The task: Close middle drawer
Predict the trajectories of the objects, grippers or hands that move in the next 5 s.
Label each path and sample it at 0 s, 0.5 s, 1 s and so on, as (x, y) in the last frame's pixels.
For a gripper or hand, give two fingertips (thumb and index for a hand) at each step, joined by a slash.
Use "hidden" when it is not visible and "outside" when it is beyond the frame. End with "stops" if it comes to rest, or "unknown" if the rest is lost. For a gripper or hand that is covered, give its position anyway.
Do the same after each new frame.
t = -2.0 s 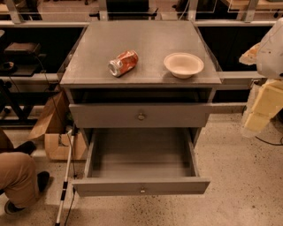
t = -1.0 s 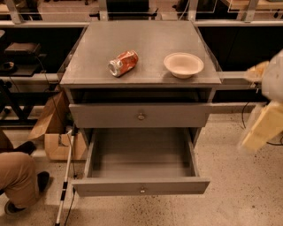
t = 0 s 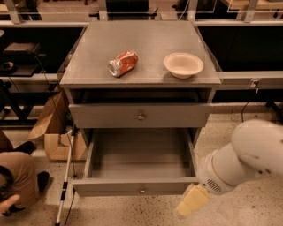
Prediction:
black VR controller: (2, 186) (14, 205) (11, 217) (5, 222) hidden hidden hidden hidden hidden hidden hidden
robot gripper with yellow fingers: (178, 215)/(186, 191) (166, 223)/(178, 199) (171, 224)/(181, 203) (178, 223)/(185, 207) (183, 219)/(185, 210) (187, 215)/(185, 210) (187, 211)/(185, 207) (187, 203)/(186, 198) (183, 194)/(182, 189) (180, 187)/(179, 182) (178, 185)/(178, 181)
human hand: (1, 194)/(19, 196) (14, 212)/(29, 217) outside outside outside outside outside outside outside outside outside

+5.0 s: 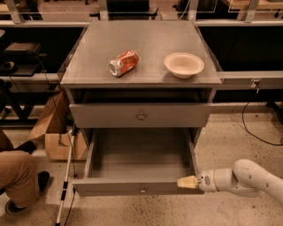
grey drawer with round knob: (141, 161) (141, 161) (141, 161) (141, 161) (141, 161) (141, 161) (142, 160) (141, 157) (141, 155) (141, 152) (141, 152)
black VR controller: hidden hidden hidden hidden hidden (4, 145) (7, 129) (12, 117) (16, 105) hidden hidden
robot gripper with yellow fingers: (178, 185)/(178, 181) (179, 186)/(179, 181) (184, 191)/(183, 187) (189, 196)/(188, 192) (188, 194)/(187, 190) (187, 192)/(186, 188) (187, 190)/(187, 185) (185, 185)/(184, 180) (183, 179)/(182, 175) (181, 174)/(180, 170) (182, 175)/(182, 170)
human hand: outside outside outside outside outside (2, 151)/(19, 155) (5, 133)/(25, 138) (8, 122)/(31, 125) (11, 111)/(37, 112) outside outside

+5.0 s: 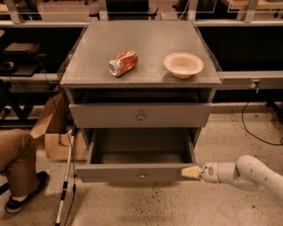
grey drawer with round knob: (141, 152) (141, 152) (141, 151) (141, 149) (141, 148) (141, 147) (141, 146) (141, 145) (141, 144) stops
black VR controller: hidden hidden (1, 87) (4, 83) (6, 79) (7, 77) (9, 75) (14, 72) (18, 67) (22, 63) hidden
robot gripper with yellow fingers: (182, 175)/(182, 170) (184, 173)/(184, 168) (184, 172)/(184, 167) (184, 169)/(184, 165) (183, 167)/(184, 163) (183, 166)/(184, 162) (184, 165)/(184, 160) (184, 163)/(185, 159) (183, 162)/(184, 157) (182, 160)/(183, 156) (183, 159)/(184, 155)
human hand: outside outside (1, 93)/(8, 94) (5, 88)/(15, 90) (10, 83)/(22, 85) (11, 81)/(23, 83) (14, 79)/(25, 80) (19, 76)/(30, 77) (24, 71)/(34, 72) (29, 65)/(38, 67) outside

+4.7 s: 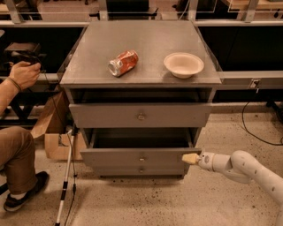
grey drawer with round knob: (141, 143) (141, 142) (141, 141) (141, 140) (141, 140) (142, 139) (142, 138) (141, 137) stops
black VR controller: (24, 61) hidden hidden hidden hidden (1, 63) (2, 62) (2, 62) (1, 66) hidden hidden
robot gripper with yellow fingers: (182, 160)/(183, 156) (183, 158)/(184, 154) (184, 156)/(184, 153) (184, 155)/(185, 151) (184, 155)/(185, 151) (183, 154)/(184, 150) (181, 152)/(183, 148) (180, 149)/(181, 145) (178, 147)/(180, 143) stops
human hand: (30, 64)/(40, 65) outside outside outside outside (0, 66)/(4, 68) (1, 65)/(6, 66) (1, 65)/(6, 66) (0, 69)/(4, 71) outside outside

